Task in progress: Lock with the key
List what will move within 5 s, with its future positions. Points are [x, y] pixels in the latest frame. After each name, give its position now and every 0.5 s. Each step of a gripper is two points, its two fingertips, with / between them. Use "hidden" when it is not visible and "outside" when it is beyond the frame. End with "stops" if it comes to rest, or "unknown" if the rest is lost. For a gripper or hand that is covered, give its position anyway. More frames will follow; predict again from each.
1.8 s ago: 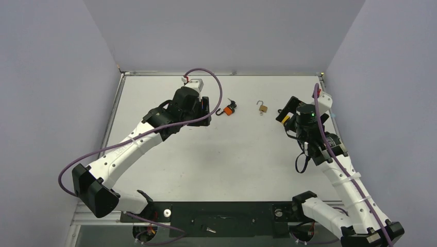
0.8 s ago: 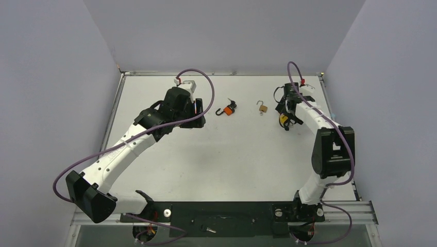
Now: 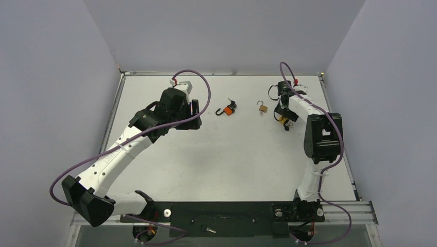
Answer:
yellow padlock: [283, 118] [266, 121] [248, 124] [234, 127] [235, 130] [237, 133] [238, 133] [236, 131] [228, 118] [227, 107] [230, 103]
keys on a ring: [290, 126] hidden hidden hidden hidden hidden hidden hidden [236, 118] [241, 109] [246, 103]
left gripper: [199, 126]/[197, 111] [210, 125]/[208, 114] [222, 124]/[219, 117] [230, 126]/[228, 121] [229, 134]/[229, 127] [232, 134]/[232, 130] [233, 133]/[233, 130] [231, 131]/[231, 128] [222, 119]/[222, 116] [220, 109]/[220, 106] [223, 106]/[223, 102]
right gripper: [279, 119]/[287, 118] [263, 124]/[270, 121] [248, 129]/[252, 123] [235, 132]/[238, 125] [234, 135]/[239, 127] [237, 137]/[241, 129] [239, 137]/[243, 130] [242, 136]/[244, 127] [257, 127]/[246, 112] [250, 112]/[244, 95] [235, 113]/[237, 92]

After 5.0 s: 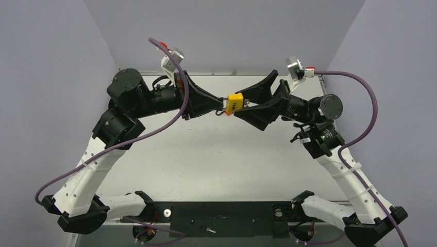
yellow padlock: [230, 103] [232, 105] [233, 108] [234, 109] [236, 110] [237, 111] [237, 111] [236, 112] [235, 113] [228, 112] [222, 114]
left gripper: [223, 106]/[223, 102] [224, 107]/[224, 104] [225, 110]/[225, 106] [223, 111]/[223, 107] [222, 112]/[221, 108] [223, 113]/[222, 108] [224, 113]/[224, 109] [225, 113]/[225, 109] [223, 114]/[223, 111] [216, 114]/[216, 111] [211, 117]/[211, 113]
right gripper: [234, 114]/[236, 93] [236, 117]/[240, 98] [233, 117]/[242, 101] [234, 115]/[243, 103] [237, 115]/[245, 105] [238, 116]/[247, 106] [238, 117]/[246, 107] [237, 118]/[246, 108] [235, 118]/[244, 109] [229, 116]/[237, 106] [223, 117]/[231, 106]

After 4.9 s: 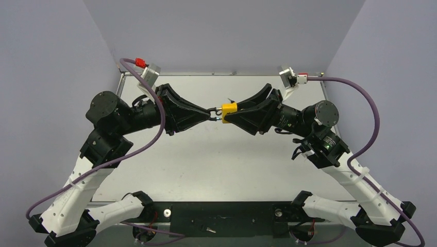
yellow padlock: [223, 113] [219, 116] [215, 119] [222, 114] [236, 105] [238, 101] [236, 101] [233, 103] [230, 107] [224, 122] [219, 138]
keys on a ring: hidden hidden [210, 104] hidden hidden hidden hidden hidden hidden hidden [234, 136]
left gripper: [210, 116]/[210, 112] [215, 126]/[214, 122] [219, 137]/[218, 132] [220, 132]/[219, 127] [219, 119]/[220, 113] [224, 114]/[225, 109] [229, 113]/[229, 109] [229, 115]/[230, 110] [228, 116]/[227, 113] [220, 130]/[219, 125] [212, 145]/[210, 140]
right gripper: [225, 117]/[233, 106] [213, 116]/[220, 107] [202, 116]/[208, 109] [213, 105]/[219, 106] [235, 91]/[242, 102] [239, 86]/[246, 99] [237, 86]/[244, 99] [234, 91]/[241, 99] [234, 100]/[241, 99] [228, 113]/[232, 102] [222, 132]/[223, 111]

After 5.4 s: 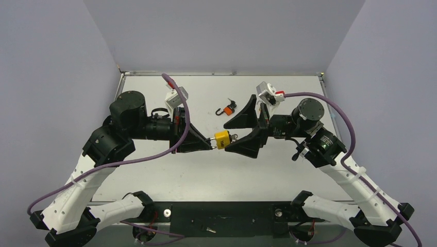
yellow padlock: [219, 141] [218, 141] [217, 145] [215, 149] [214, 147] [213, 146] [212, 146] [215, 143] [219, 139] stops
right gripper: [225, 149]/[224, 126] [221, 148]/[223, 132] [219, 150]/[224, 137] [218, 154]/[223, 141] [216, 152]/[221, 139] [214, 152]/[220, 138] [212, 152]/[218, 138] [215, 148]/[221, 135] [219, 144]/[226, 132] stops

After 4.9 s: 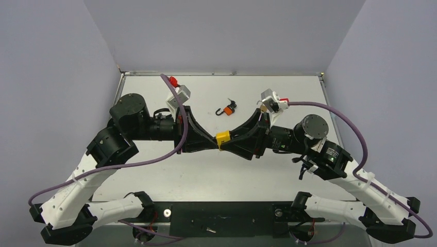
yellow padlock: [220, 141] [223, 132] [225, 132] [227, 129] [228, 127] [227, 126] [226, 125] [225, 122] [224, 118] [221, 116] [219, 115]
keys on a ring: hidden [240, 128] [242, 128] [245, 126] [246, 124] [245, 122] [245, 121] [244, 117] [243, 112] [241, 109] [237, 109]
left gripper: [218, 147]/[217, 141] [222, 137]/[221, 132] [218, 128]/[215, 122] [216, 129]/[214, 123] [216, 130]/[216, 125] [215, 129]/[215, 125] [215, 128]/[215, 124] [214, 126]/[213, 122] [213, 124]/[212, 119] [212, 121]/[211, 117] [212, 120]/[211, 116]
right gripper: [221, 146]/[227, 134] [224, 137]/[232, 125] [227, 136]/[235, 124] [228, 134]/[237, 122] [229, 132]/[238, 120] [228, 130]/[237, 119] [228, 128]/[237, 117] [226, 125]/[235, 114] [225, 120]/[234, 110] [222, 116]/[231, 107] [218, 115]/[228, 106]

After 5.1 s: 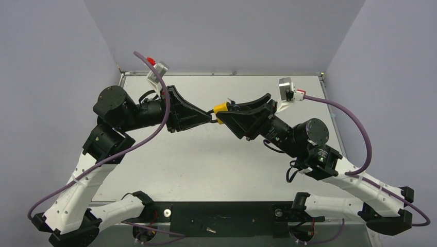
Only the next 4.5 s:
yellow padlock: [218, 115] [227, 108] [235, 102] [240, 98] [228, 103] [220, 106] [217, 108] [211, 100] [211, 100] [235, 126]
keys on a ring: [236, 109] [245, 104] [255, 100] [260, 95] [245, 106] [235, 112] [231, 115] [233, 118] [244, 121] [272, 121]
left gripper: [212, 119]/[211, 115] [220, 112]/[219, 108] [228, 104]/[227, 100] [232, 100]/[231, 96] [221, 104]/[221, 100] [213, 104]/[212, 101] [210, 105]/[210, 102] [204, 98]/[204, 95] [205, 98]/[205, 95] [230, 123]/[231, 120]
right gripper: [216, 115]/[227, 106] [225, 108]/[237, 101] [234, 102]/[246, 96] [238, 97]/[251, 92] [220, 110]/[237, 102] [224, 115]/[230, 106] [227, 117]/[228, 111] [230, 119]/[231, 116] [242, 120]/[243, 117] [272, 121]/[272, 118]

